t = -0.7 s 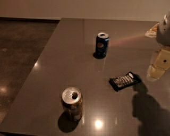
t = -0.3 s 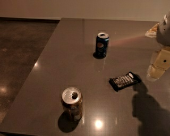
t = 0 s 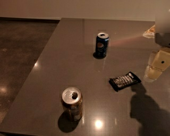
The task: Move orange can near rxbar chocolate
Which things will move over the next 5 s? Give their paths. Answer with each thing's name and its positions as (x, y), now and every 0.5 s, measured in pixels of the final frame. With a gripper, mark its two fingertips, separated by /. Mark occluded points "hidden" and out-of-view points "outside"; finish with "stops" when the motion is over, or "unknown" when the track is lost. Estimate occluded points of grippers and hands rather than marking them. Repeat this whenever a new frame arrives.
orange can: (73, 104) (73, 104) (73, 104) (73, 104) (73, 104) (73, 104) (73, 104) (73, 104) (73, 102) (85, 93) (101, 85)
robot gripper: (143, 35)/(147, 80) (127, 41)/(133, 89) (109, 48)/(118, 100) (92, 56)/(102, 111) (83, 61)/(91, 117) (77, 65)/(84, 122) (71, 71)/(78, 123) (67, 78)/(73, 119) (67, 85)/(70, 110) (79, 77)/(82, 101) (96, 69)/(98, 91)

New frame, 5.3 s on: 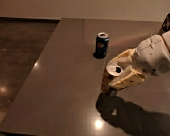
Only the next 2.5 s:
orange can: (112, 79) (122, 80) (127, 82) (130, 83) (132, 83) (133, 82)
robot gripper: (108, 64)/(109, 85) (118, 65)/(120, 85) (124, 67)/(126, 87) (127, 69)/(128, 88) (129, 68)/(130, 87) (130, 68)/(131, 86)

